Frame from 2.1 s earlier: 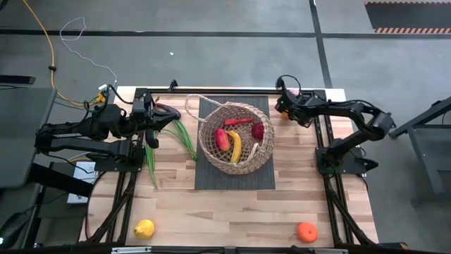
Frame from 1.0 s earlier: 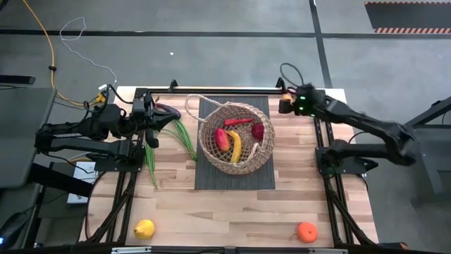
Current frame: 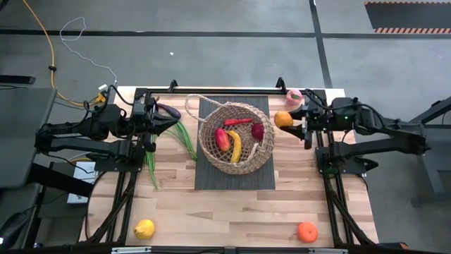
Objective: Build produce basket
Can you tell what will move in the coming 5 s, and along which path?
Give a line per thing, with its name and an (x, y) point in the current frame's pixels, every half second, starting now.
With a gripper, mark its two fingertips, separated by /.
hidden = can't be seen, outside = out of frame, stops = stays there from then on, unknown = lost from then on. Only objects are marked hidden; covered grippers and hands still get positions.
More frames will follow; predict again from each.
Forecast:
small orange-yellow fruit: (283, 120) (270, 113) (253, 119) (233, 128) hidden hidden hidden hidden hidden (245, 130) (245, 129)
robot's right gripper: (280, 127)/(281, 117) (272, 119)/(274, 111) (232, 124)/(234, 117) (212, 141)/(218, 137) (219, 141)/(228, 139) (227, 135)/(237, 134) (231, 130)/(240, 128) (231, 130)/(240, 129) (229, 131)/(244, 128) (221, 131)/(236, 127) (205, 141)/(217, 131)

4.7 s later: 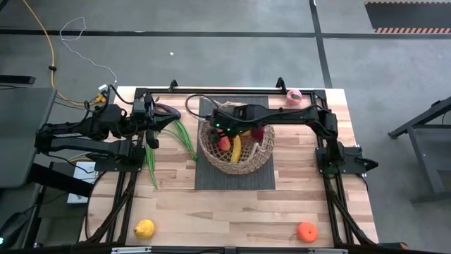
robot's left gripper: (177, 116)/(177, 116) (177, 116)/(177, 116) (177, 114)/(177, 114) (178, 115)/(178, 115) (178, 122)/(178, 122) (178, 122)/(178, 122) (178, 122)/(178, 122) (178, 115)/(178, 124) (177, 110)/(177, 125) (182, 117)/(182, 133) (169, 174)/(164, 191)
robot's right gripper: (214, 138)/(229, 133) (215, 134)/(227, 119) (259, 136)/(263, 120) (286, 132)/(282, 115) (278, 132)/(277, 113) (275, 134)/(273, 120) (274, 134)/(274, 134) stops

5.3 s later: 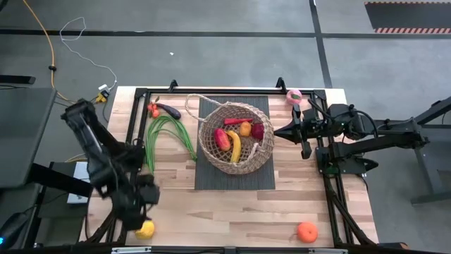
yellow pear: (144, 229) (144, 229) (144, 229) hidden hidden (149, 225) (176, 161) (187, 115) (201, 124) (202, 124) (216, 121)
robot's left gripper: (154, 201)/(150, 220) (141, 221)/(137, 240) (145, 219)/(141, 238) (147, 218)/(143, 237) (147, 218)/(143, 236) (148, 217)/(144, 233) (178, 154)/(178, 170) (187, 105)/(188, 123) (201, 116)/(202, 131) (202, 116)/(202, 131) (220, 116)/(224, 129)

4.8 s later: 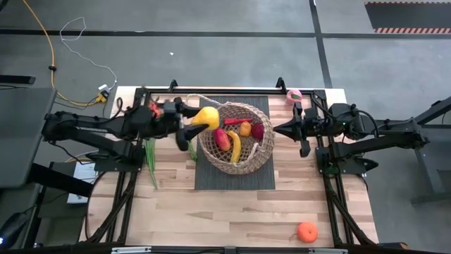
yellow pear: (206, 119) (231, 125) (243, 132) (244, 137) (245, 140) (250, 145) (254, 148) stops
robot's left gripper: (206, 112)/(209, 125) (235, 123)/(241, 134) (240, 130)/(249, 137) (239, 134)/(249, 140) (241, 136)/(250, 143) (240, 136)/(252, 146) (241, 131)/(253, 139) (240, 124)/(249, 133) (199, 109)/(204, 127) (174, 112)/(179, 129) (176, 119)/(177, 132)

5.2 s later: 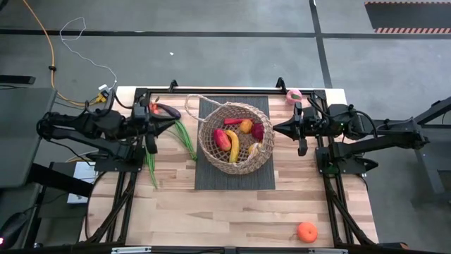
robot's right gripper: (273, 128)/(273, 128) (273, 128)/(273, 128) (273, 127)/(273, 127) (273, 121)/(273, 121) (274, 114)/(279, 105) (280, 94)/(294, 86) (292, 83)/(310, 84) (288, 94)/(304, 95) (286, 94)/(301, 95) (284, 98)/(300, 99) (287, 98)/(300, 97)

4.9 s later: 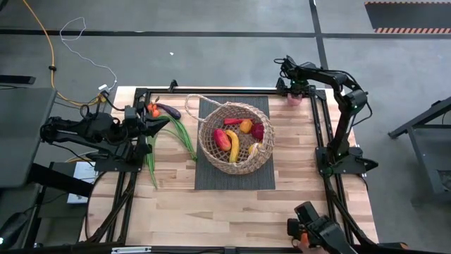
pink peach: (295, 97) (293, 103) (292, 108) (290, 113) (290, 115) (289, 117) (289, 119) (278, 114) (247, 114) (233, 114) (232, 113)
robot's left gripper: (170, 120)/(170, 120) (170, 123)/(170, 123) (171, 124)/(171, 124) (171, 124)/(171, 124) (171, 124)/(171, 124) (174, 122)/(174, 129) (173, 116)/(174, 129) (186, 112)/(191, 130) (209, 104)/(216, 125) (224, 105)/(231, 125) (227, 103)/(235, 123)
robot's right gripper: (286, 98)/(299, 98) (280, 85)/(293, 81) (281, 112)/(290, 105) (282, 114)/(287, 105) (281, 120)/(285, 110) (281, 122)/(284, 112) (281, 122)/(284, 112) (271, 114)/(272, 108) (241, 113)/(242, 108) (226, 114)/(228, 110) (223, 115)/(225, 112)

